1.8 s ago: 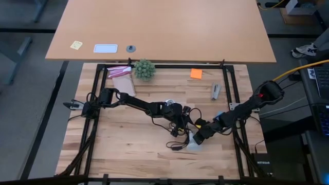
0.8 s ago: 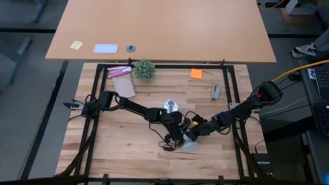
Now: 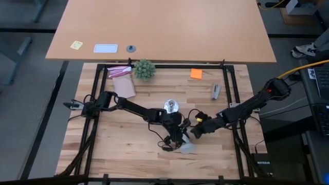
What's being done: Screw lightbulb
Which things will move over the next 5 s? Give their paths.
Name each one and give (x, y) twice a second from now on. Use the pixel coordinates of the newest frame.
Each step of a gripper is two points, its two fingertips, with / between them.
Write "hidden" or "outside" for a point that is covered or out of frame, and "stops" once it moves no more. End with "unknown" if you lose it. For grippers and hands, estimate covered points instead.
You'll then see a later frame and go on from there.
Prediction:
black power cord: (170, 141) (169, 141) (168, 141) (167, 140) (166, 140) (166, 140) (166, 140) (166, 140) (164, 140) (162, 140) (157, 138)
robot's left gripper: (189, 138)/(185, 141) (186, 139)/(182, 143) (184, 139)/(180, 143) (184, 139)/(181, 142) (185, 138)/(181, 141) (184, 138)/(181, 141) (184, 137)/(181, 140) (184, 137)/(181, 140) (185, 137)/(182, 140) (185, 136)/(182, 140) (184, 129)/(181, 133)
robot's right gripper: (190, 131)/(191, 131) (192, 136)/(193, 135) (186, 137)/(187, 137) (181, 133)/(181, 132) (183, 129)/(183, 129) (188, 125)/(188, 124) (193, 137)/(193, 136) (194, 158)/(194, 158) (188, 154)/(188, 154) (189, 148)/(189, 147) (188, 143)/(188, 143)

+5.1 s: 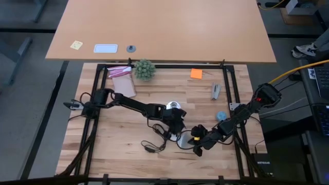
white lightbulb: (184, 141) (182, 141) (181, 141) (179, 142) (177, 144) (177, 146) (177, 147) (178, 148) (178, 148) (180, 145) (183, 135)
robot's left gripper: (184, 127)/(181, 131) (178, 121)/(176, 126) (181, 122)/(179, 126) (181, 120)/(179, 127) (174, 124)/(172, 132) (173, 132)/(170, 139) (173, 138)/(168, 144) (176, 139)/(171, 145) (176, 143)/(171, 148) (176, 142)/(173, 145) (177, 139)/(175, 143)
robot's right gripper: (188, 143)/(188, 142) (187, 142)/(188, 142) (187, 143)/(188, 142) (188, 143)/(188, 142) (188, 143)/(188, 142) (188, 143)/(188, 142) (182, 140)/(182, 139) (182, 139)/(182, 138) (181, 136)/(181, 136) (182, 134)/(183, 134) (187, 126)/(187, 126)

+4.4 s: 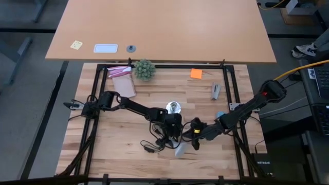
white lightbulb: (179, 147) (182, 137) (186, 126) (189, 113) (188, 94) (187, 87) (187, 84) (184, 84) (182, 90) (181, 89) (170, 74)
robot's left gripper: (176, 142)/(173, 146) (177, 141)/(174, 144) (182, 130)/(179, 134) (186, 111)/(184, 116) (183, 93)/(183, 97) (183, 87)/(183, 91) (182, 83)/(183, 87) (178, 86)/(178, 90) (176, 92)/(176, 96) (176, 91)/(176, 95) (166, 76)/(166, 80)
robot's right gripper: (182, 135)/(182, 135) (186, 128)/(186, 128) (193, 117)/(193, 117) (195, 110)/(196, 109) (197, 106)/(197, 105) (197, 108)/(197, 107) (202, 100)/(203, 100) (204, 103)/(204, 102) (200, 107)/(200, 106) stops

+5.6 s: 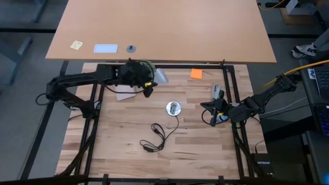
white lightbulb: (159, 78) (159, 80) (159, 81) (164, 86) (171, 92) (172, 94) (172, 94) (172, 95) (172, 97) stops
robot's left gripper: (153, 80)/(155, 83) (161, 85)/(163, 89) (157, 85)/(158, 89) (162, 91)/(163, 95) (171, 95)/(171, 99) (174, 96)/(175, 100) (173, 96)/(174, 100) (173, 98)/(175, 102) (173, 99)/(175, 103) stops
robot's right gripper: (201, 104)/(201, 104) (201, 104)/(201, 104) (201, 99)/(201, 98) (193, 92)/(193, 91) (182, 91)/(182, 91) (180, 91)/(180, 91) (183, 91)/(184, 90) (183, 91)/(184, 90) (181, 93)/(182, 93) (181, 95)/(181, 95) (180, 97)/(180, 97)

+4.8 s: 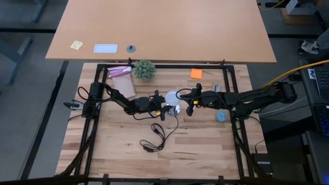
black power cord: (156, 137) (156, 137) (156, 137) (156, 137) (156, 137) (156, 137) (156, 137) (156, 137) (156, 137) (158, 137) (165, 135)
robot's right gripper: (180, 97)/(180, 97) (181, 95)/(181, 95) (181, 94)/(182, 94) (186, 90)/(186, 89) (188, 107)/(188, 107) (184, 113)/(184, 112) (185, 114)/(185, 114) (179, 117)/(179, 116) (176, 122)/(176, 121) (176, 120)/(176, 120) (179, 115)/(179, 114)

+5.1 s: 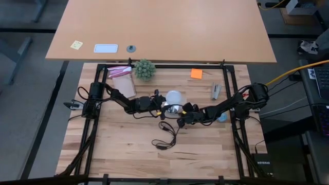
black power cord: (166, 135) (171, 134) (176, 132) (180, 133) (184, 133) stops
robot's right gripper: (179, 114)/(179, 113) (181, 111)/(181, 110) (182, 109)/(182, 109) (182, 108)/(183, 107) (181, 108)/(181, 108) (181, 94)/(182, 94) (174, 95)/(175, 94) (171, 97)/(171, 97) stops

